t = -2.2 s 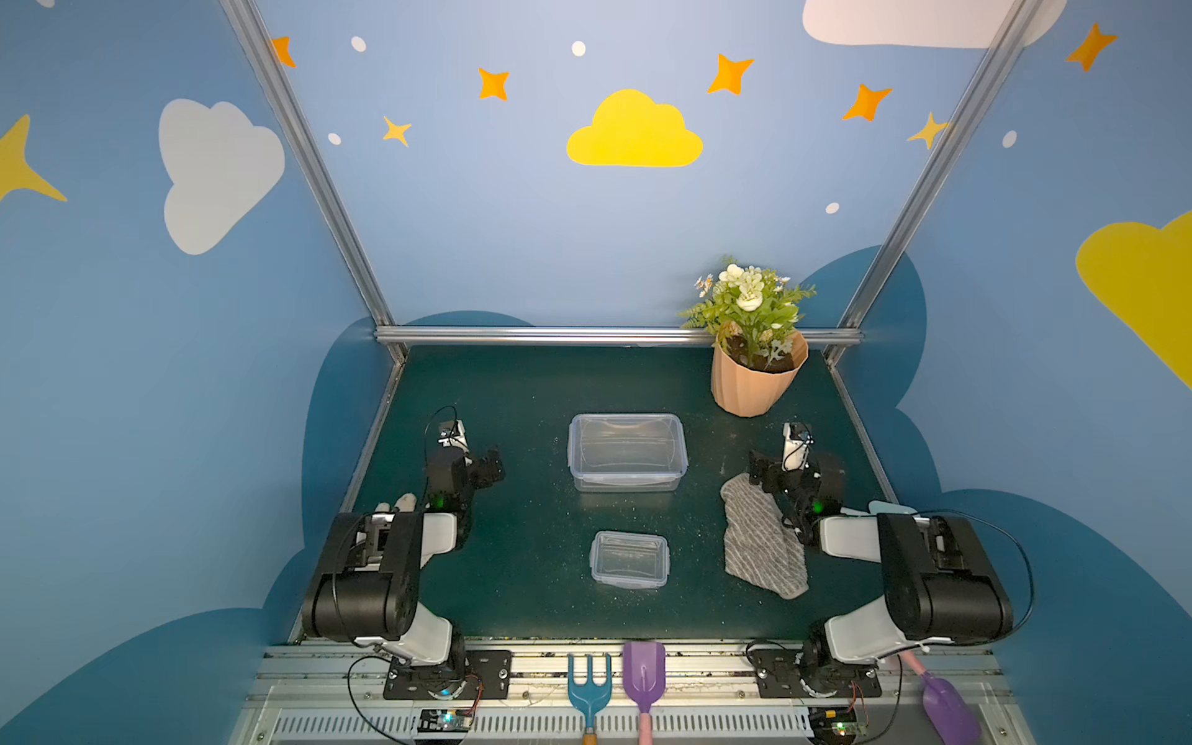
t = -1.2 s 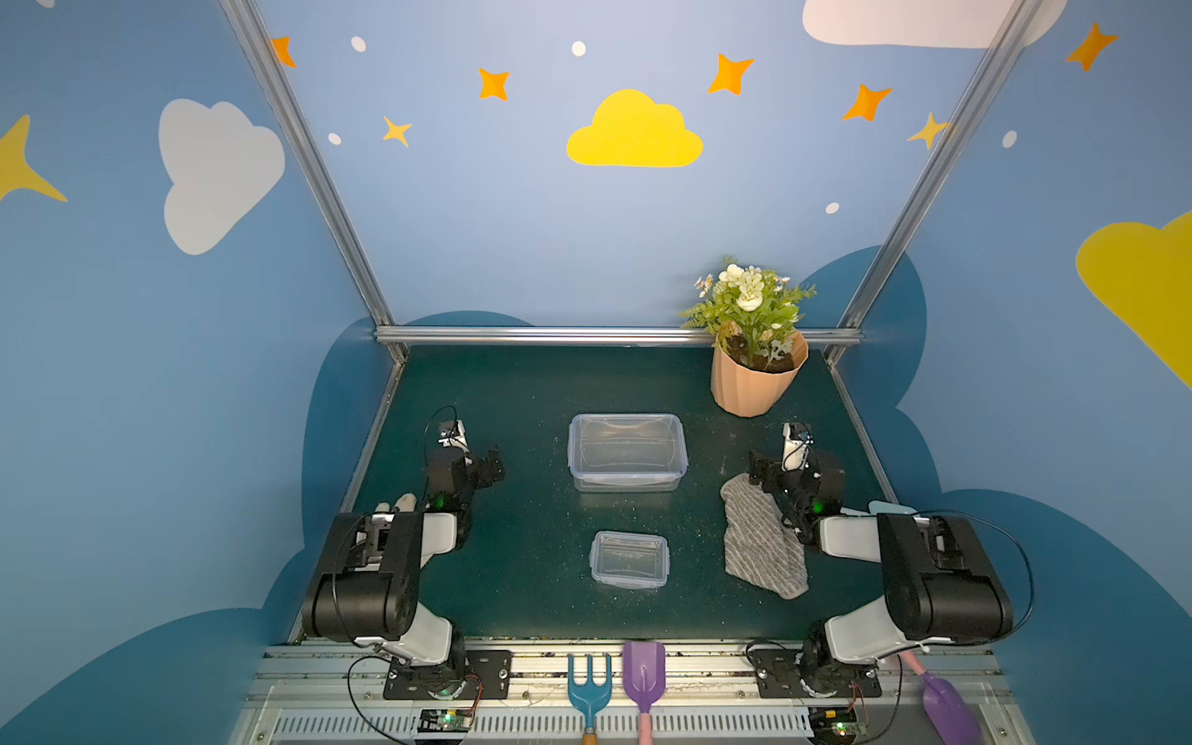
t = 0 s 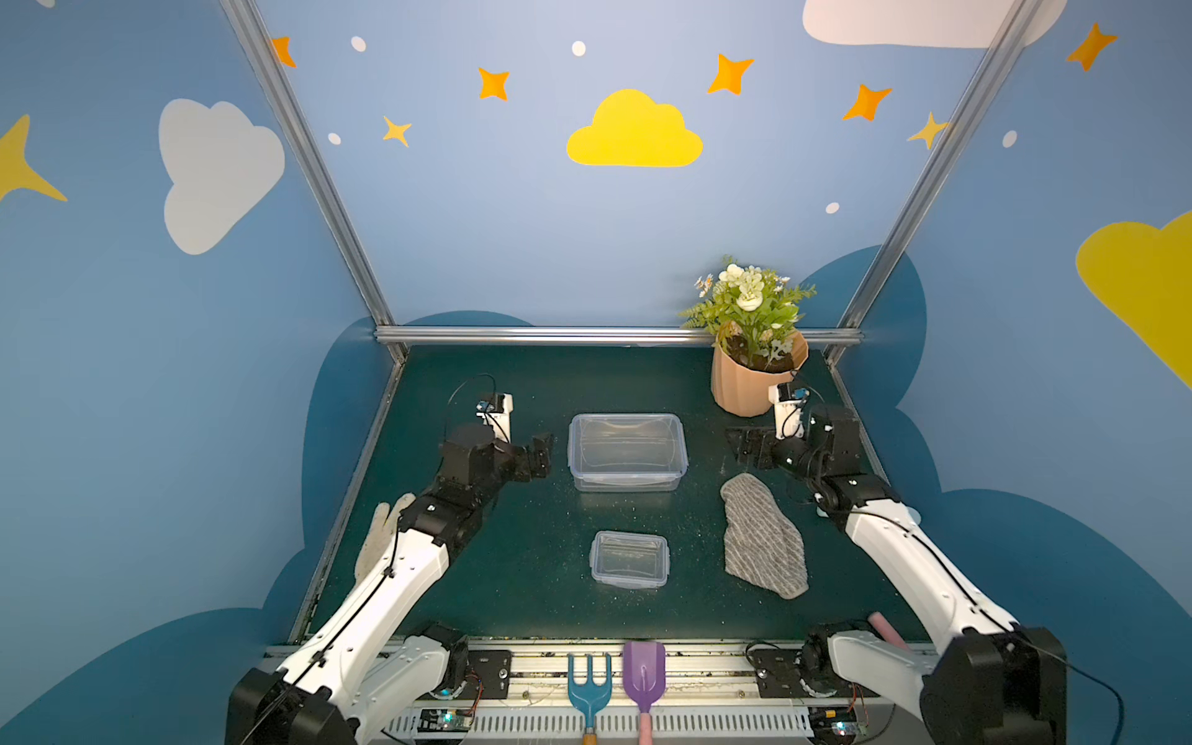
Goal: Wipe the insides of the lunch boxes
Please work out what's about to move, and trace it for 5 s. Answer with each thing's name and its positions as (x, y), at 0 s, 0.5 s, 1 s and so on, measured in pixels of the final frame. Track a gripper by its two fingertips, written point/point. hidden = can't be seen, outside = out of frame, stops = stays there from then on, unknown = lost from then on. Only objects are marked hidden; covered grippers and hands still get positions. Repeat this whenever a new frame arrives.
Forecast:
small clear lunch box with lid: (629, 559) (629, 559) (629, 559) (629, 559) (628, 559) (619, 550) (611, 544) (611, 544) (610, 543) (606, 542) (596, 542)
robot's left gripper: (507, 428)/(552, 435) (571, 500)/(609, 516) (585, 536)/(623, 547) (587, 557)/(627, 560) (588, 550)/(630, 549) (587, 547)/(627, 544) (576, 531)/(617, 526) (571, 530)/(613, 526) (566, 536)/(608, 529) stops
robot's right gripper: (724, 432)/(762, 428) (678, 513)/(707, 509) (669, 557)/(692, 562) (667, 561)/(687, 569) (652, 553)/(671, 564) (630, 534)/(647, 544) (621, 525)/(643, 538) (648, 521)/(666, 534) (654, 535)/(663, 543) (647, 540)/(652, 546) (639, 540)/(644, 545)

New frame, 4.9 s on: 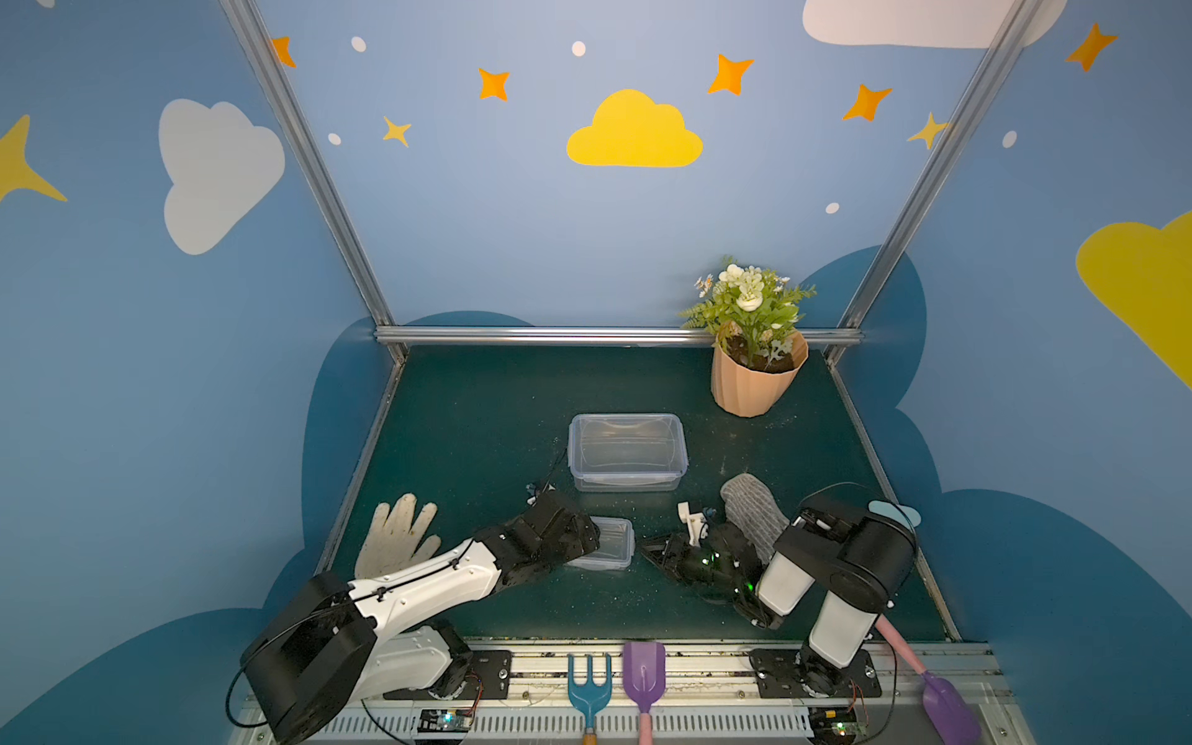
small clear lunch box with lid: (596, 542) (595, 542) (594, 542) (594, 542) (594, 542) (594, 542) (595, 543) (597, 545) (593, 551) (583, 562) (583, 562)
robot's left gripper: (560, 543)/(599, 532) (560, 543)/(597, 531) (558, 544)/(594, 530) (555, 546)/(591, 531) (556, 544)/(592, 530) (562, 538)/(592, 526) (563, 536)/(592, 523) (564, 537)/(593, 525) (552, 555)/(581, 538) (531, 570)/(563, 548) (539, 571)/(572, 550)
robot's right gripper: (638, 545)/(643, 550) (637, 530)/(642, 535) (632, 537)/(637, 541) (627, 535)/(631, 539) (628, 535)/(631, 538) (628, 535)/(630, 538) (628, 536)/(631, 538) (629, 532)/(632, 534) (623, 533)/(628, 536) (623, 519)/(637, 530) (618, 533)/(628, 543)

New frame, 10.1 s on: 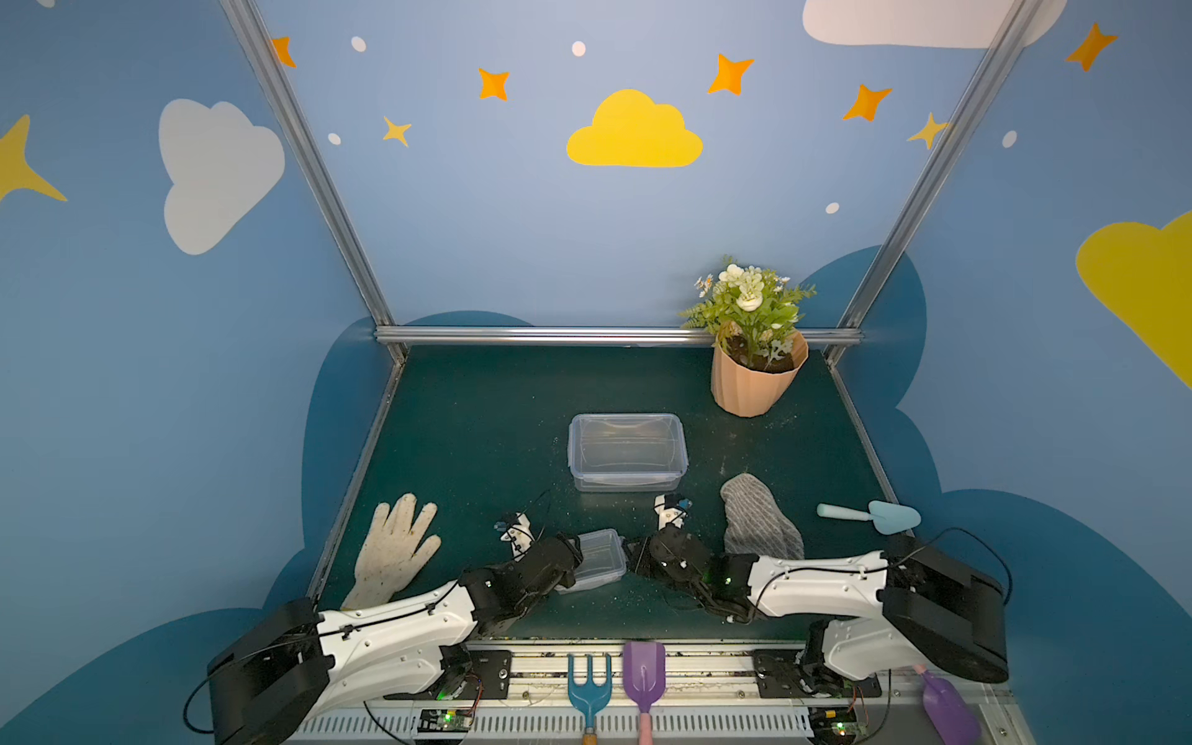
small clear lunch box with lid: (589, 561) (597, 559) (606, 558) (615, 556) (622, 551) stops
robot's left gripper: (553, 559)/(580, 541) (557, 561)/(584, 543) (560, 556)/(589, 541) (587, 539)/(621, 525) (579, 529)/(617, 514) (562, 543)/(592, 526) (573, 541)/(598, 522) (597, 541)/(615, 525) stops
robot's right gripper: (625, 544)/(627, 544) (621, 549)/(642, 552) (620, 541)/(648, 546) (627, 545)/(655, 550) (637, 546)/(666, 554) stops

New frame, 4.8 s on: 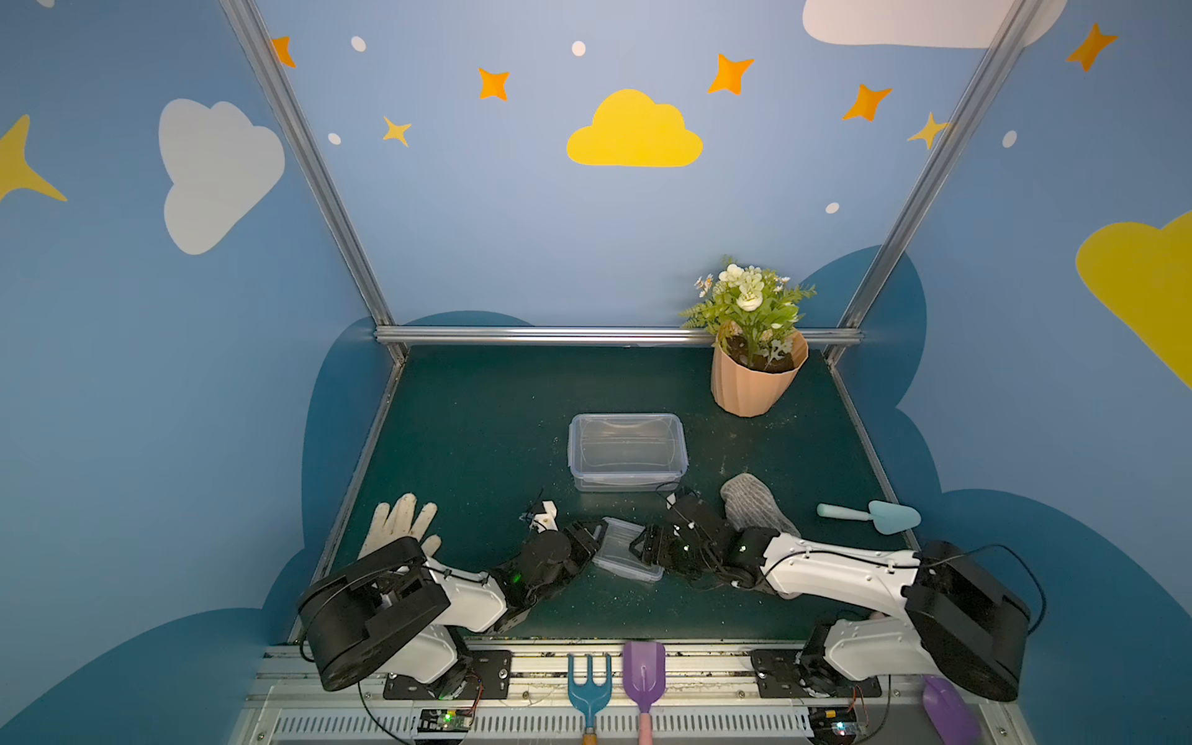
robot's left gripper: (597, 535)/(607, 524) (598, 536)/(607, 526) (599, 531)/(606, 524) (599, 530)/(604, 524) (596, 530)/(601, 526) (599, 532)/(603, 529) (593, 551)/(612, 540) (574, 537)/(611, 522) (605, 496)/(647, 499) (617, 519)/(655, 529) (601, 533)/(637, 537)
robot's right gripper: (633, 548)/(662, 558) (633, 548)/(662, 558) (633, 548)/(661, 558) (633, 544)/(661, 554) (631, 540)/(660, 549) (635, 535)/(665, 544) (635, 537)/(666, 545) (637, 541)/(674, 547) (656, 557)/(688, 564) (630, 570)/(656, 575) (641, 551)/(660, 557)

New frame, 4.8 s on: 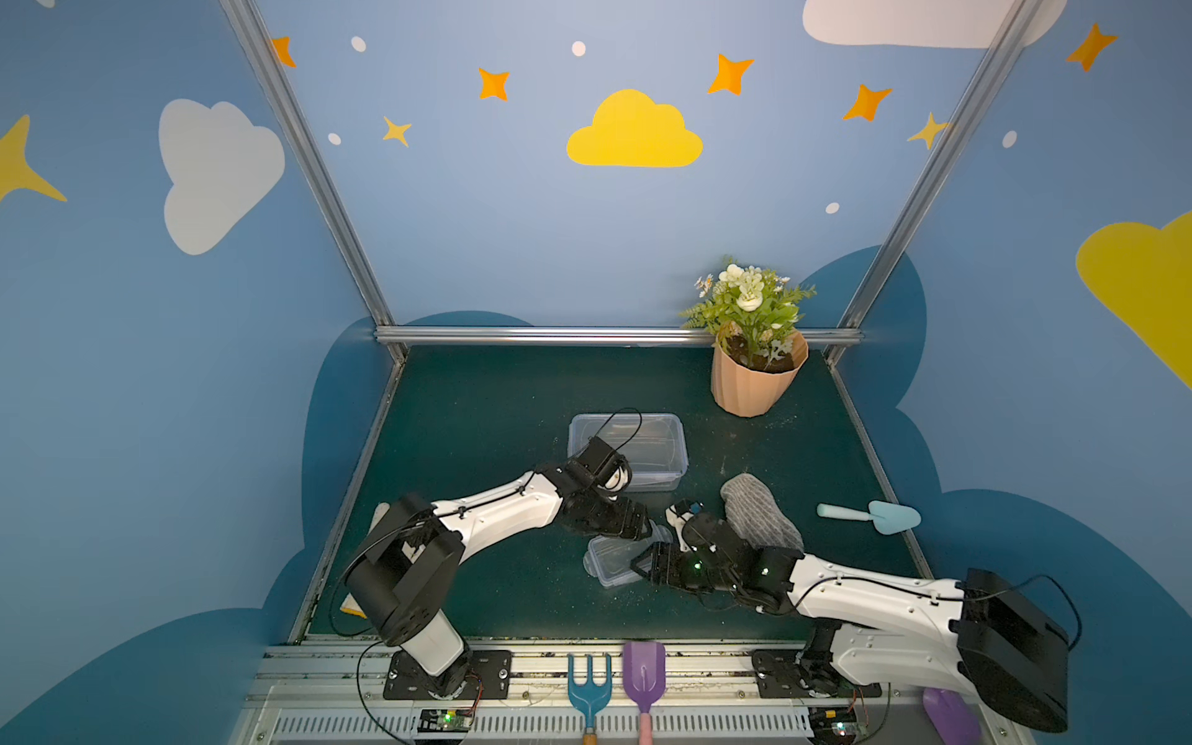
robot's left gripper: (613, 524)/(650, 532) (597, 534)/(632, 533) (591, 546)/(623, 540) (601, 557)/(631, 550) (596, 560)/(628, 551) (584, 547)/(615, 536) stops
robot's right gripper: (634, 562)/(656, 568) (646, 546)/(663, 552) (640, 533)/(653, 538) (633, 524)/(650, 530) (630, 517)/(657, 528) (645, 529)/(657, 535) (623, 523)/(635, 529) (631, 526)/(648, 535) (627, 523)/(635, 530) stops

